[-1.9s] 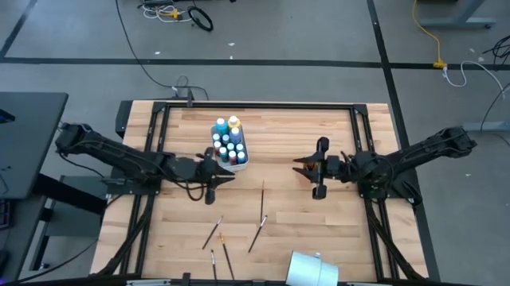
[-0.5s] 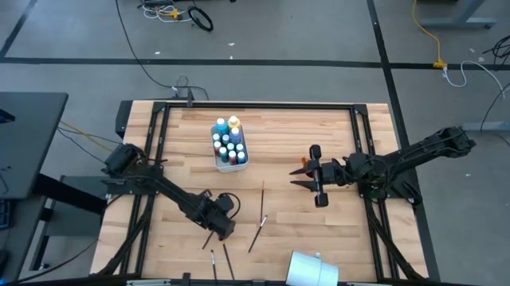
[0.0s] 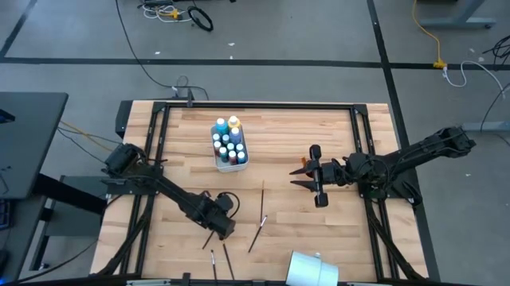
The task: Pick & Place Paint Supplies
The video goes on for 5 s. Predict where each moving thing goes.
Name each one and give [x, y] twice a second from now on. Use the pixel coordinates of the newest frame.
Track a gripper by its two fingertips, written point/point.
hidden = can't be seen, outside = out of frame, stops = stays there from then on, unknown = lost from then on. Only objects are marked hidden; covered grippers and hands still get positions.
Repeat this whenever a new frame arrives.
black paintbrush with silver ferrule: [212, 233] [212, 233] [208, 225] hidden hidden [254, 192] [256, 190] [259, 189] [276, 180] [300, 168] [307, 168]
robot's left gripper: [220, 214]/[222, 217] [220, 216]/[221, 219] [223, 214]/[223, 214] [238, 195]/[238, 195] [254, 186]/[255, 186] [259, 191]/[259, 191] [261, 186]/[261, 186] [261, 185]/[261, 187] [257, 187]/[258, 190] stops
robot's right gripper: [290, 181]/[289, 174] [290, 181]/[289, 174] [290, 181]/[289, 174] [291, 177]/[290, 170] [277, 189]/[275, 182] [256, 194]/[255, 187] [253, 193]/[252, 187] [252, 191]/[252, 189] [270, 177]/[270, 176] [293, 167]/[293, 166] [298, 173]/[298, 172]

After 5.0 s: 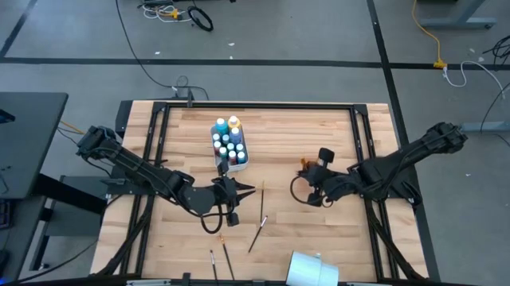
robot's left gripper: [254, 187]/[255, 191] [254, 187]/[255, 191] [254, 187]/[255, 191] [252, 196]/[252, 200] [242, 216]/[242, 220] [214, 235]/[216, 237] [203, 240]/[206, 241] [206, 243]/[209, 244] [208, 250]/[211, 250] stops
robot's right gripper: [298, 173]/[298, 172] [302, 173]/[302, 171] [300, 172]/[301, 169] [289, 170]/[289, 166] [282, 182]/[282, 178] stops

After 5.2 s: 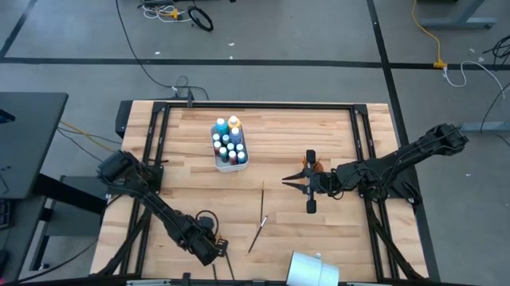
small black paintbrush: [214, 267] [214, 267] hidden [230, 211] [241, 197] [249, 185] [254, 182] [255, 175] [255, 173] [273, 170] [295, 168]
robot's left gripper: [208, 250]/[211, 251] [209, 250]/[210, 250] [221, 237]/[221, 237] [231, 210]/[231, 210] [242, 190]/[242, 190] [250, 180]/[251, 180] [253, 172]/[253, 172] [256, 170]/[257, 170] [257, 172]/[257, 173] [257, 177]/[258, 180] [257, 184]/[257, 187]
robot's right gripper: [282, 182]/[282, 180] [282, 182]/[282, 180] [282, 182]/[282, 180] [278, 186]/[278, 182] [263, 188]/[262, 180] [254, 191]/[252, 183] [252, 184]/[252, 176] [252, 174]/[253, 170] [252, 172]/[252, 172] [276, 161]/[276, 160] [305, 165]/[305, 164]

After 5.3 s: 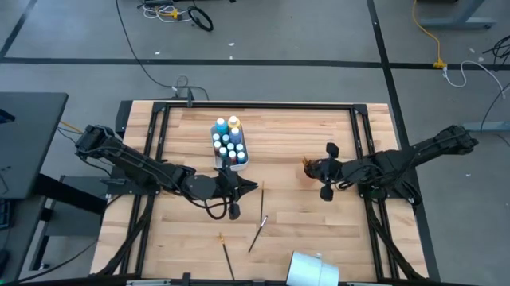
paintbrush with gold ferrule: [227, 257] [227, 257] [227, 257] [227, 257] [227, 257] [227, 257] [227, 257] [227, 257] [227, 257] [232, 245] [249, 238]
robot's left gripper: [257, 184]/[258, 187] [257, 184]/[258, 187] [257, 184]/[258, 187] [257, 184]/[258, 187] [258, 183]/[258, 186] [249, 201]/[249, 204] [228, 218]/[224, 226] [224, 230]/[220, 238] [222, 233]/[217, 240] [219, 235]/[219, 235] [237, 220]/[237, 220]
robot's right gripper: [305, 170]/[305, 169] [302, 171]/[303, 166] [300, 166]/[301, 158] [296, 182]/[295, 173] [295, 182]/[293, 173] [294, 179]/[293, 171] [293, 179]/[292, 170] stops

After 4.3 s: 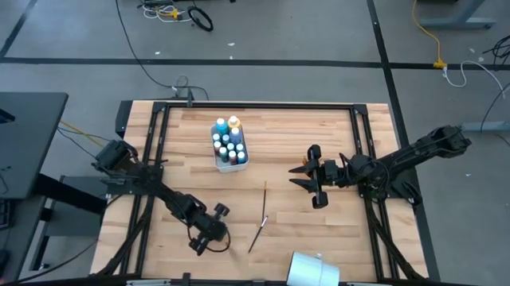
paintbrush with gold ferrule: [226, 247] [242, 241] [257, 217] [269, 211] [273, 203] [271, 199] [283, 186] [294, 174] [306, 162] stops
robot's left gripper: [219, 234]/[218, 236] [228, 230]/[228, 230] [247, 205]/[247, 205] [261, 199]/[260, 199] [266, 189]/[265, 189] [266, 190]/[266, 190] [270, 196]/[268, 197] [258, 195]/[257, 198] [258, 185]/[257, 188] [256, 191]/[256, 194] [253, 192]/[253, 195]
robot's right gripper: [289, 179]/[289, 171] [289, 179]/[289, 171] [286, 175]/[285, 168] [270, 195]/[268, 189] [267, 203]/[264, 197] [266, 198]/[266, 197] [266, 194]/[266, 193] [283, 175]/[283, 174] [299, 157]/[300, 156] [299, 167]/[300, 164] [299, 171]/[299, 168]

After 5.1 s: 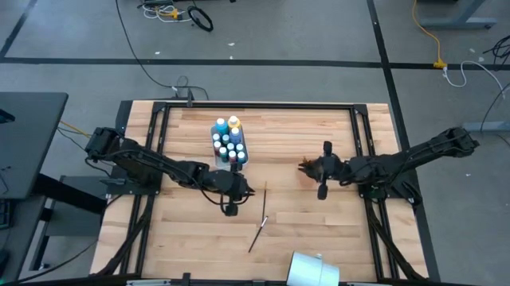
robot's left gripper: [254, 192]/[254, 195] [254, 206]/[254, 209] [252, 222]/[251, 226] [262, 219]/[262, 227] [269, 217]/[269, 224] [265, 212]/[266, 219] [270, 215]/[271, 222] [263, 207]/[265, 214] [268, 208]/[271, 214] [263, 207]/[266, 213] [268, 208]/[271, 215]

